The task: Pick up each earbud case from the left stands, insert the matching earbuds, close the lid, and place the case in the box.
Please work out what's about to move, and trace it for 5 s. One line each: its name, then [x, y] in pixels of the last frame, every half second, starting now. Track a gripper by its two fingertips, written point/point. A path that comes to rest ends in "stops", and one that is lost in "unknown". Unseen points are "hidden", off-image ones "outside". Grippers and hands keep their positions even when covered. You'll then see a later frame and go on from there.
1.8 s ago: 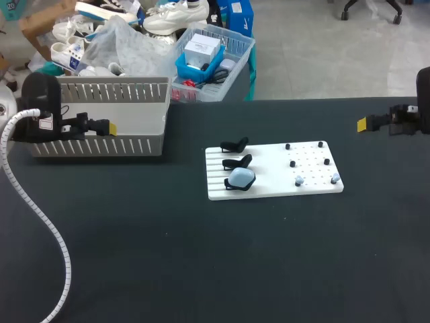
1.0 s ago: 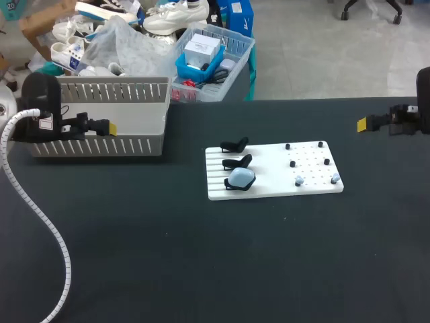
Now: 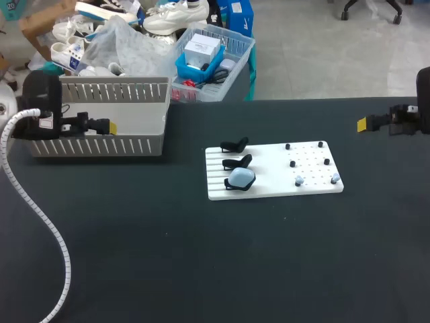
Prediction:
robot's left gripper: [85, 132]/[115, 131] [109, 122]/[132, 136] [132, 134]/[138, 163] [155, 137]/[156, 168] [176, 151]/[181, 183] [194, 158]/[201, 189] [208, 160]/[215, 189] [218, 165]/[225, 194] [230, 168]/[237, 197] [232, 168]/[240, 196] [234, 170]/[239, 191]

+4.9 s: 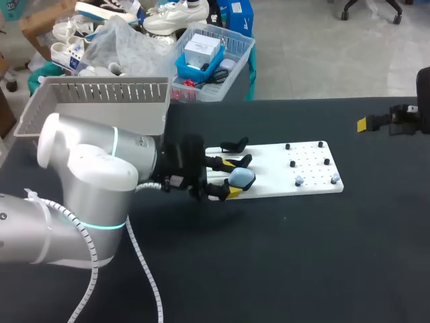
light blue earbud case: [241, 178] [241, 178] [241, 178] [241, 178] [241, 177] [241, 176] [240, 174] [240, 172] [239, 168] [239, 157] [250, 151]
robot's left gripper: [233, 170]/[240, 192] [234, 171]/[239, 191] [234, 170]/[238, 186] [233, 170]/[238, 185] [235, 173]/[238, 185] [235, 174]/[238, 185] [235, 175]/[238, 184] [235, 173]/[237, 181] [234, 167]/[236, 175] [233, 153]/[235, 161] [244, 149]/[247, 158]
robot's right gripper: [361, 128]/[390, 131] [361, 128]/[390, 131] [361, 128]/[390, 131] [361, 128]/[390, 131] [361, 128]/[390, 131] [361, 128]/[390, 131] [361, 128]/[390, 131] [361, 128]/[390, 131] [361, 128]/[390, 131] [361, 128]/[390, 131] [339, 133]/[366, 130]

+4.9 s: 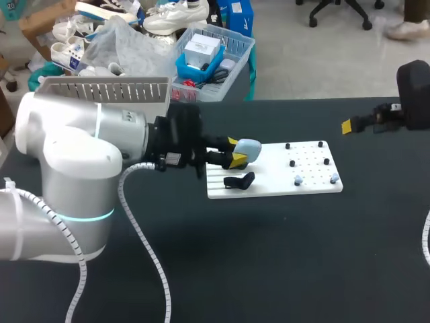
light blue earbud case: [247, 151] [261, 152] [275, 154] [283, 154] [285, 153] [286, 152] [287, 151] [288, 150] stops
robot's left gripper: [243, 150]/[245, 158] [260, 146]/[264, 155] [275, 151]/[280, 160] [277, 154]/[282, 163] [279, 157]/[283, 167] [279, 160]/[284, 170] [283, 143]/[287, 153] [290, 145]/[293, 156] [287, 149]/[289, 160] [284, 145]/[287, 157] [283, 146]/[286, 158]
robot's right gripper: [344, 131]/[372, 130] [324, 146]/[346, 135] [312, 163]/[327, 150] [299, 163]/[311, 150] [298, 159]/[310, 147] [300, 151]/[313, 139] [315, 166]/[333, 150] [326, 177]/[348, 162] [325, 178]/[348, 165] [324, 179]/[349, 167] [324, 180]/[351, 168]

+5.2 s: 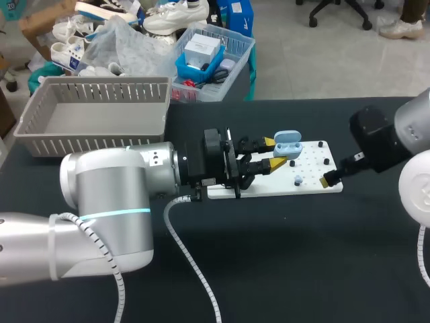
robot's right gripper: [325, 184]/[351, 170] [324, 187]/[352, 173] [326, 191]/[355, 177] [323, 185]/[353, 171] [330, 180]/[344, 173] [328, 182]/[343, 175] [331, 184]/[345, 178] [332, 183]/[345, 177] [332, 183]/[342, 178] [332, 182]/[341, 178] [334, 180]/[339, 178]

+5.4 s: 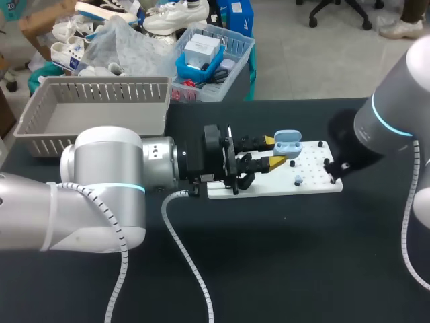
light blue earbud: hidden hidden hidden hidden hidden [356, 177] [349, 173] [336, 158] [324, 148] [314, 144] [304, 139]
robot's right gripper: [335, 176]/[340, 174] [335, 170]/[340, 167] [331, 174]/[337, 171] [331, 174]/[337, 171] [343, 177]/[349, 175] [355, 182]/[362, 181] [345, 177]/[353, 179] [333, 159]/[341, 162] [320, 147]/[328, 151] [307, 139]/[314, 143] [300, 139]/[307, 143]

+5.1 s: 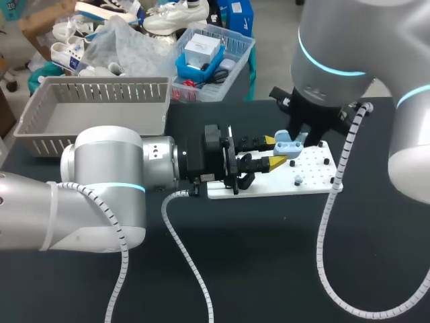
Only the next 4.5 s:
light blue earbud: [302, 139] [300, 138] [299, 138] [297, 139] [296, 142] [295, 145] stops
robot's right gripper: [300, 140]/[307, 144] [299, 141]/[306, 145] [298, 141]/[304, 145] [297, 140]/[304, 144] [296, 142]/[303, 146] [294, 145]/[303, 150] [286, 145]/[306, 154] [300, 171]/[320, 178] [309, 190]/[329, 195] [314, 193]/[334, 197]

